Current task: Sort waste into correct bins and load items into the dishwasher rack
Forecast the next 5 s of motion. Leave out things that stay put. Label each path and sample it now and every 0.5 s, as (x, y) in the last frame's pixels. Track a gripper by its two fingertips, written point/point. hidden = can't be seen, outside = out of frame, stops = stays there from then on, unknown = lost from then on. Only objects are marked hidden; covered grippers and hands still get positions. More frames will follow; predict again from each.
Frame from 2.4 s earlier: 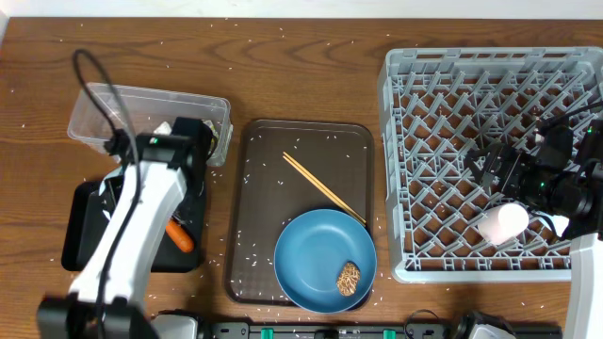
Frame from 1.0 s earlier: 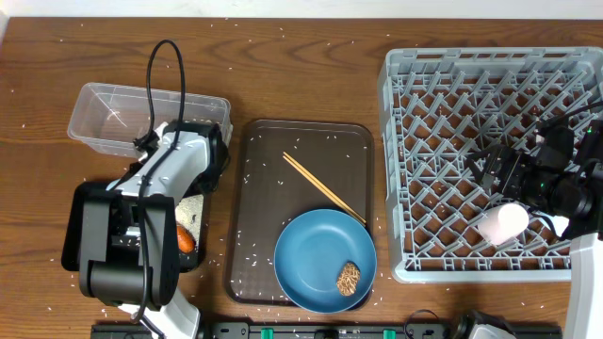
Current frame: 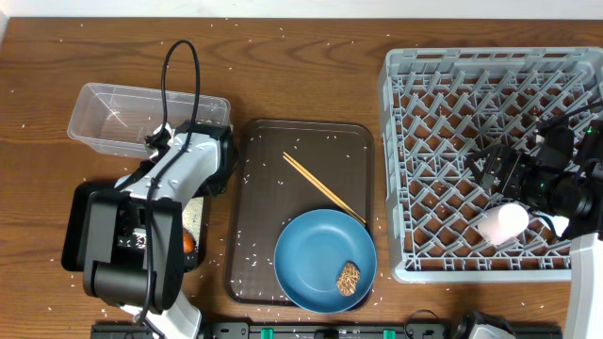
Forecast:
small light blue bowl: (141, 188) (144, 187) (145, 186) (146, 186) (163, 177) (192, 162) (220, 146) (295, 166) (319, 174) (329, 172) (339, 166)
robot's left gripper: (115, 194)/(116, 194) (121, 191)/(122, 191) (120, 184)/(121, 185) (118, 189)/(119, 190) (135, 187)/(135, 188) (132, 188)/(133, 189) (183, 154)/(184, 153) (273, 158)/(274, 158) (291, 167)/(292, 167) (298, 161)/(299, 161) (310, 157)/(311, 157)
robot's right gripper: (470, 159)/(510, 176) (470, 159)/(510, 176) (470, 159)/(510, 176) (470, 159)/(510, 176) (469, 159)/(510, 176) (470, 159)/(510, 176) (460, 152)/(496, 167) (394, 158)/(416, 143) (338, 180)/(362, 154) (343, 160)/(358, 155) (362, 154)/(370, 153)

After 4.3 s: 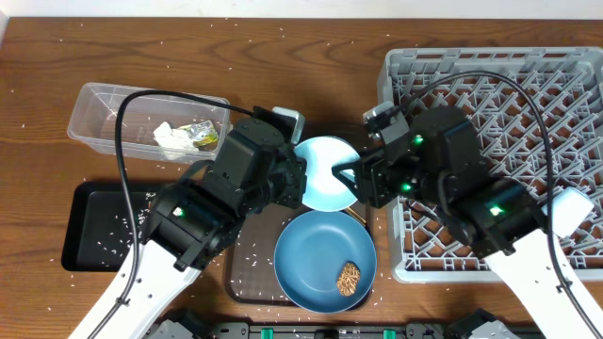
small light blue bowl: (325, 174) (335, 169) (342, 165) (345, 167) (419, 145) (513, 109) (525, 112) (503, 116) (501, 117) (506, 117) (511, 117)
robot's left gripper: (298, 164)/(299, 164) (303, 160)/(305, 160) (311, 156)/(312, 157) (313, 157)/(314, 158) (289, 154)/(341, 165) (288, 154)/(340, 165) (285, 158)/(337, 170) (284, 161)/(336, 173) stops
robot's right gripper: (336, 168)/(356, 157) (356, 155)/(365, 154) (365, 156)/(371, 155) (366, 155)/(367, 155) (416, 148)/(416, 148) (564, 129)/(564, 129) (550, 113)/(550, 113) (520, 120)/(520, 120) (519, 121)/(519, 121) (523, 123)/(523, 123) (533, 122)/(533, 122)

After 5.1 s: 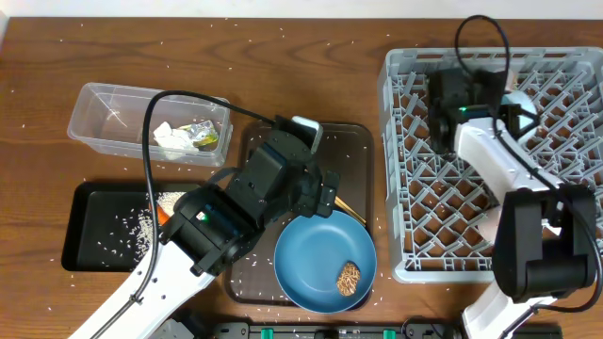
small light blue bowl: (512, 117) (526, 123) hidden hidden (479, 159) stops
large blue plate: (325, 261) (325, 261) (325, 261) (325, 261) (325, 261) (325, 261) (325, 261) (325, 261) (314, 245) (219, 218) (129, 217)
brown mushroom-like food piece: (349, 279) (349, 279) (349, 279) (349, 279) (349, 279) (349, 279) (349, 279) (349, 279) (334, 265) (245, 230) (165, 227)
wooden chopstick: (324, 191) (324, 191) (324, 191) (324, 191) (324, 191) (324, 191) (324, 191) (324, 191) (320, 202) stops
robot's left gripper: (282, 165)/(334, 176) (282, 165)/(334, 177) (281, 166)/(333, 178) (280, 168)/(331, 180) (270, 170)/(322, 184) (244, 195)/(294, 207) (253, 235)/(296, 245) (272, 265)/(281, 266) (263, 245)/(264, 245) (159, 239)/(160, 239) (72, 244)/(74, 243)
robot's right gripper: (540, 121)/(540, 121) (551, 128)/(551, 128) (517, 141)/(543, 136) (469, 153)/(500, 149) (423, 130)/(466, 130) (415, 143)/(461, 149) stops

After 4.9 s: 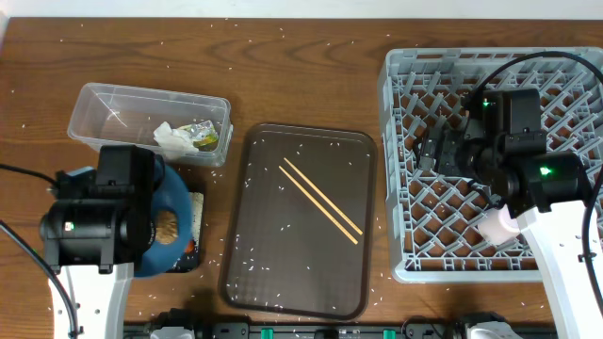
large blue plate: (135, 218) (106, 213) (93, 210) (90, 205) (119, 192) (199, 170) (290, 148) (318, 139) (354, 134) (462, 96) (510, 97)
robot's left gripper: (83, 246)/(84, 245) (60, 230)/(62, 230) (52, 216)/(54, 215) (49, 215)/(50, 214) (48, 218)/(49, 218) (182, 157)/(183, 157) (244, 141)/(245, 141) (256, 135)/(258, 135) (258, 138)/(295, 141) (255, 134)/(305, 140) (254, 137)/(305, 142)
robot's right gripper: (416, 145)/(462, 152) (419, 138)/(466, 146) (423, 139)/(470, 148) (423, 142)/(470, 151) (423, 141)/(470, 150) (388, 134)/(422, 133) (341, 158)/(363, 146) (356, 141)/(363, 137) (378, 132)/(378, 132) (558, 112)/(558, 112) outside

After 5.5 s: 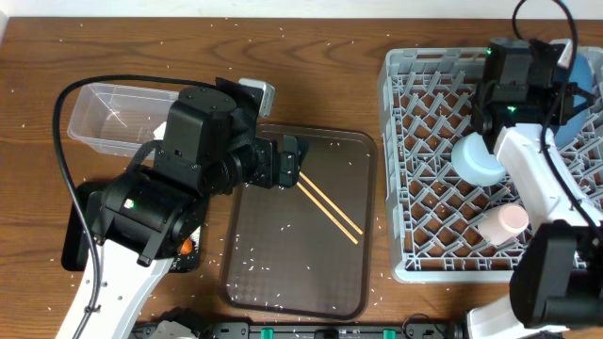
large blue plate: (558, 98) (536, 109) (522, 113) (509, 116) (499, 119) stops
wooden chopstick: (323, 196) (323, 196) (323, 196) (323, 196) (323, 196) (323, 196) (323, 196) (330, 191) (365, 166) (400, 141) (409, 171)
robot's left gripper: (253, 139)/(304, 145) (252, 142)/(303, 148) (251, 143)/(303, 149) (250, 148)/(301, 154) (263, 165)/(303, 170) (231, 185)/(262, 181) (148, 213)/(203, 196) (139, 220)/(196, 203) stops
robot's right gripper: (593, 99)/(593, 99) (564, 101)/(587, 98) (528, 111)/(574, 98) (467, 107)/(520, 96) (437, 130)/(487, 138) (367, 167)/(399, 159) (329, 186)/(346, 177) (325, 202)/(336, 194) (337, 186)/(337, 186) (401, 153)/(401, 153) (388, 164)/(412, 163)

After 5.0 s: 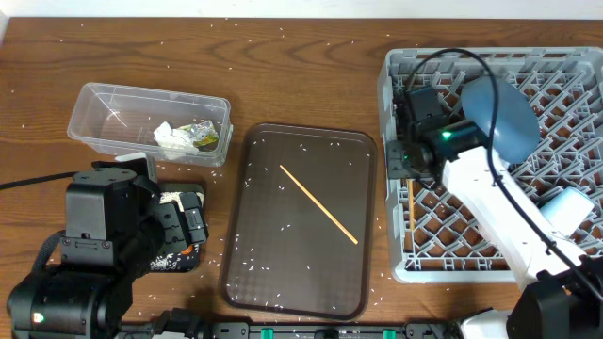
wooden chopstick: (318, 204) (318, 204) (327, 197) (364, 181) (401, 165) (406, 161) stops
robot's right gripper: (388, 164)/(412, 163) (324, 188)/(345, 176) (324, 200)/(330, 195) (344, 178)/(344, 178) (413, 148)/(418, 148) (391, 146)/(416, 145) (375, 175)/(421, 162) (392, 203)/(440, 171) (428, 214)/(486, 184) (418, 221)/(471, 200) (405, 207)/(454, 188)

